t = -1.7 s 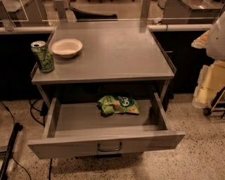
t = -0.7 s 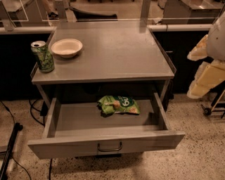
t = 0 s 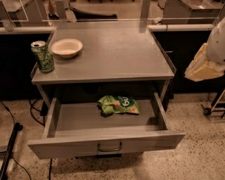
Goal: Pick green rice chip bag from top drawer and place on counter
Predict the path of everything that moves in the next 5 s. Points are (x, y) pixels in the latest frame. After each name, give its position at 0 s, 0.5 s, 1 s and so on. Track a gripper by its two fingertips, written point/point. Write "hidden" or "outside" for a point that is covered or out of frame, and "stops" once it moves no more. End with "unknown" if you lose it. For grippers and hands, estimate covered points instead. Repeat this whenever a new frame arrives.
robot gripper with yellow fingers: (185, 73)/(186, 77) (176, 82)/(176, 85) (169, 86)/(169, 90) (162, 89)/(162, 92) (152, 92)/(151, 96) (141, 95)/(141, 99) (136, 98)/(136, 102) (132, 101)/(132, 104) (125, 101)/(124, 104) (121, 100)/(119, 107) (119, 97)/(115, 110)

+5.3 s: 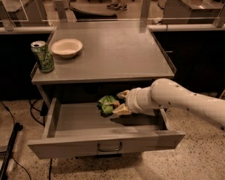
green rice chip bag: (118, 105) (118, 105) (118, 105) (118, 105) (118, 105) (118, 105) (122, 108) (128, 101) (133, 86) (133, 66) (131, 64)
robot gripper with yellow fingers: (117, 95)/(113, 112) (116, 93)/(111, 115) (116, 91)/(109, 118) (115, 92)/(109, 116) (114, 95)/(109, 112) (115, 95)/(111, 110) (119, 97)/(115, 111) (125, 89)/(121, 104) (130, 71)/(127, 88) (132, 49)/(128, 66) (129, 47)/(125, 64)

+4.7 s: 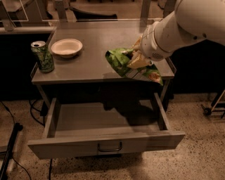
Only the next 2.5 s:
green rice chip bag: (133, 66) (130, 63) (127, 61) (124, 60) (122, 58) (122, 57)
robot gripper with yellow fingers: (132, 49)/(128, 66) (128, 47)/(124, 64) (125, 45)/(121, 62) (123, 44)/(119, 60) (120, 43)/(117, 58) (120, 42)/(117, 57)

